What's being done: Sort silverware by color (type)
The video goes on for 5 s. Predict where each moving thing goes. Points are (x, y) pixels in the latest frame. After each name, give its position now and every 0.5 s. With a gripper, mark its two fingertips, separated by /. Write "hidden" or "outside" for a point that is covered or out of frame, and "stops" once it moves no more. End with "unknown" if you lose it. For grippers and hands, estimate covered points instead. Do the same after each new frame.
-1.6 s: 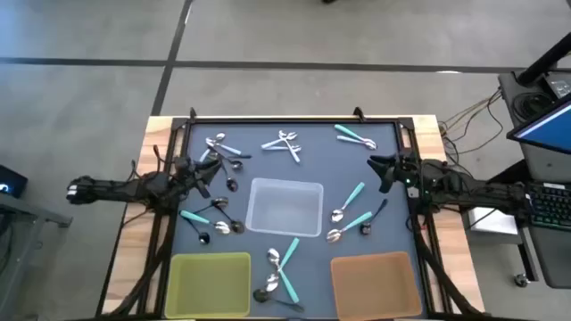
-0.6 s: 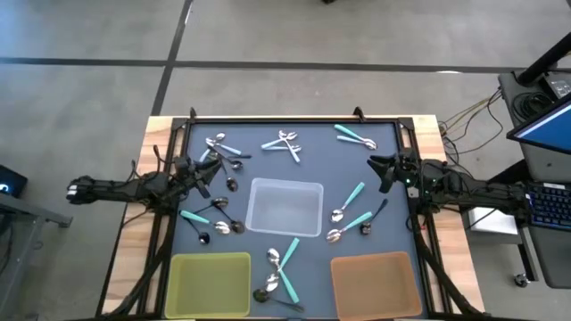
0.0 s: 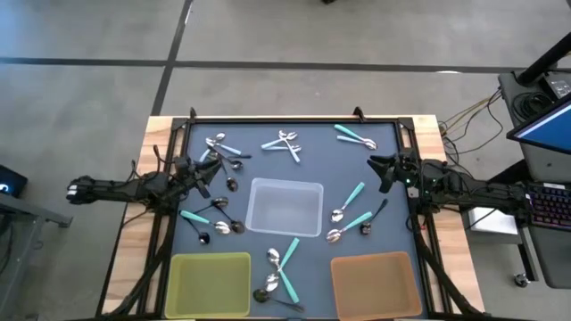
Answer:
robot's right gripper: (364, 163)/(367, 159) (364, 163)/(367, 159) (364, 163)/(367, 159) (364, 162)/(367, 158) (370, 152)/(373, 150) (367, 155)/(370, 153) (374, 157)/(379, 154) (362, 176)/(365, 171) (349, 191)/(349, 185) (349, 201)/(346, 196) (352, 204)/(348, 200)

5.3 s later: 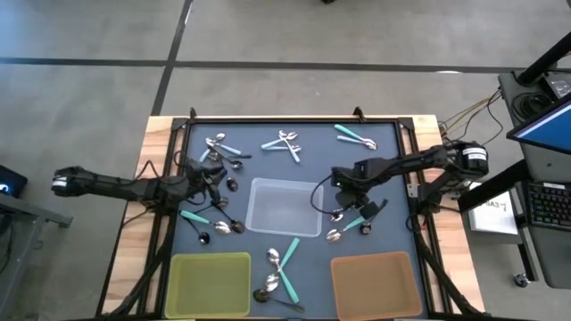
teal-handled spoon: (347, 203) (346, 202) (346, 201) (346, 201) (345, 200) (347, 192) (336, 167) (308, 162) (294, 202) (286, 226) (286, 226)
robot's right gripper: (351, 204)/(348, 200) (345, 201)/(343, 196) (344, 201)/(343, 200) (344, 202)/(343, 199) (347, 204)/(345, 200) (349, 200)/(348, 199) (342, 164)/(342, 163) (293, 166)/(294, 165) (289, 204)/(290, 199) (337, 208)/(339, 202) (366, 217)/(367, 210)

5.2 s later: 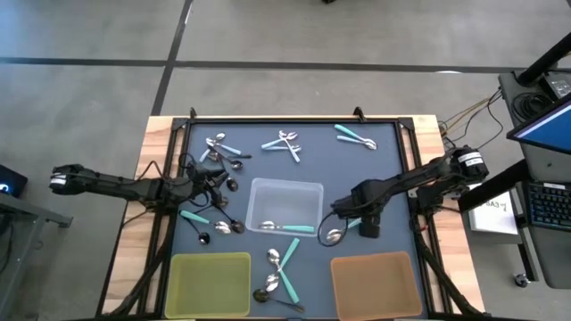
teal-handled spoon: (348, 227) (348, 227) (344, 224) (339, 218) stops
black spoon: hidden (372, 219) (374, 219) (376, 223) (363, 242) (362, 251) (361, 261) (360, 271) stops
robot's left gripper: (226, 171)/(228, 174) (226, 171)/(228, 174) (226, 171)/(228, 174) (226, 171)/(229, 175) (226, 172)/(229, 175) (227, 170)/(230, 173) (228, 169)/(230, 171) (228, 169)/(230, 171) (233, 174)/(235, 177) (233, 161)/(234, 164) (215, 186)/(218, 191)
robot's right gripper: (373, 216)/(373, 210) (378, 218)/(377, 211) (375, 218)/(374, 214) (377, 222)/(377, 222) (362, 254)/(362, 254) (370, 285)/(369, 283) (367, 280)/(366, 273) (360, 268)/(360, 259) (348, 251)/(349, 244) (342, 224)/(345, 217) (340, 214)/(344, 208)

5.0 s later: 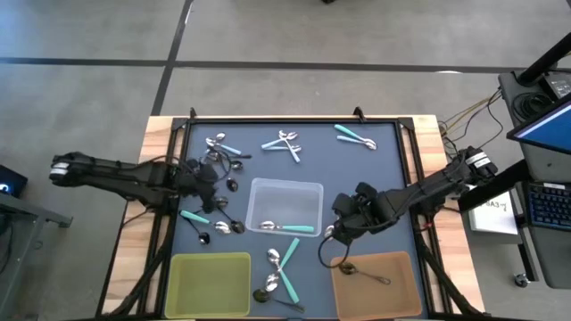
black spoon: (212, 206) (212, 206) (212, 206) (212, 206) (212, 206) (212, 206) (215, 203) (236, 187) (264, 175) (292, 164) (298, 160)
robot's left gripper: (215, 186)/(218, 191) (213, 198)/(216, 201) (204, 201)/(208, 204) (203, 205)/(206, 209) (205, 205)/(208, 209) (201, 208)/(204, 212) (206, 207)/(206, 207) (243, 192)/(243, 192) (280, 178)/(280, 178) (293, 170)/(293, 170) (296, 169)/(296, 169)
robot's right gripper: (340, 214)/(344, 208) (342, 214)/(346, 208) (342, 214)/(346, 208) (342, 214)/(345, 208) (342, 214)/(345, 208) (342, 214)/(346, 208) (342, 214)/(346, 208) (303, 187)/(308, 183) (287, 176)/(292, 173) (284, 183)/(289, 180) (286, 183)/(289, 180)

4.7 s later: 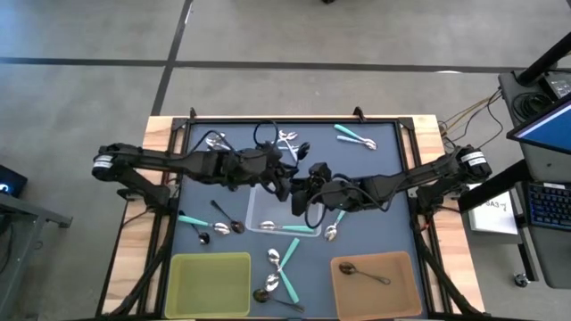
black spoon: (298, 160) (297, 160) (297, 159) (303, 170) (326, 229) (351, 274) (355, 293) stops
robot's left gripper: (298, 169)/(298, 169) (296, 169)/(296, 169) (295, 170)/(295, 170) (286, 172)/(286, 173) (253, 175)/(253, 176) (232, 191)/(233, 192) (209, 210)/(209, 213) (207, 216)/(209, 222) (207, 217)/(209, 223) (210, 220)/(212, 227) (210, 222)/(211, 228)
robot's right gripper: (285, 183)/(289, 180) (287, 181)/(288, 180) (288, 180)/(288, 180) (297, 178)/(297, 178) (338, 251)/(338, 251) (369, 291)/(370, 291) (376, 299)/(378, 291) (372, 288)/(375, 280) (363, 280)/(367, 272) (363, 280)/(366, 272) (360, 277)/(363, 269)

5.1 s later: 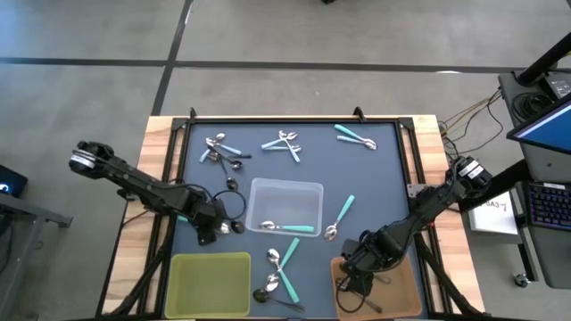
teal-handled spoon: (204, 224) (211, 224) (227, 222) (253, 215) (297, 208) stops
robot's left gripper: (209, 221)/(211, 227) (215, 221)/(215, 222) (234, 215)/(234, 216) (271, 214)/(271, 214) (260, 215)/(260, 215) (208, 227)/(209, 228) (199, 227)/(200, 235) (194, 223)/(194, 231) (196, 229)/(195, 232) (206, 234)/(206, 234) (227, 230)/(227, 230)
robot's right gripper: (360, 277)/(363, 269) (359, 275)/(362, 267) (360, 275)/(362, 267) (358, 273)/(361, 265) (358, 274)/(362, 266) (356, 271)/(359, 263) (351, 266)/(355, 259) (348, 263)/(351, 256) (347, 263)/(351, 255) (348, 263)/(352, 255) (339, 246)/(343, 239)

